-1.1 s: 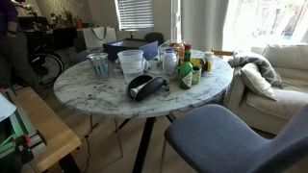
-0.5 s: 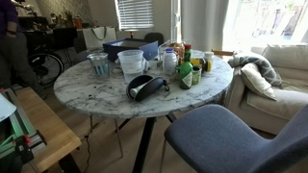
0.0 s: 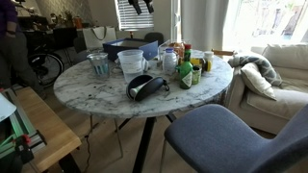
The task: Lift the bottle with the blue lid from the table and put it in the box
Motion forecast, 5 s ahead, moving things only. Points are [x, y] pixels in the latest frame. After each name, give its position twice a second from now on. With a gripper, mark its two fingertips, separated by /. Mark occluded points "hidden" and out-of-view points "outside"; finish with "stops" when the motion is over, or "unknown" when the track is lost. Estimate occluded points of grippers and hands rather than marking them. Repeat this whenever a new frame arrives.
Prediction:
white bottle with blue lid: [169, 62] [169, 62] [169, 62] [169, 62] [169, 62] [169, 62] [169, 62] [169, 62] [170, 62] [171, 60] [168, 41]
gripper: [152, 13]/[140, 15] [155, 14]/[143, 16] [167, 25]/[154, 27] [172, 39]/[159, 41] [176, 47]/[164, 49] [171, 50]/[161, 51] [172, 45]/[159, 44] [173, 44]/[160, 43] [175, 51]/[165, 50] [175, 52]/[169, 51] [176, 29]/[169, 30]

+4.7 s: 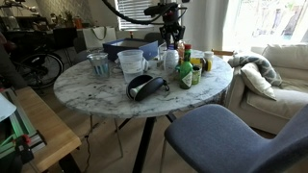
white bottle with blue lid: [171, 59] [166, 32] [151, 26] [136, 21] [116, 15] [109, 18] [119, 25] [126, 30] [130, 35] [137, 39] [141, 42]
gripper: [175, 49]/[169, 49] [171, 18]/[164, 19] [143, 7]/[135, 8] [139, 8]/[131, 9] [117, 3]/[110, 4] [109, 8]/[103, 10] [119, 12]/[113, 14] [127, 22]/[122, 24] [128, 25]/[124, 26] [139, 28]/[136, 29] [141, 35]/[138, 36]

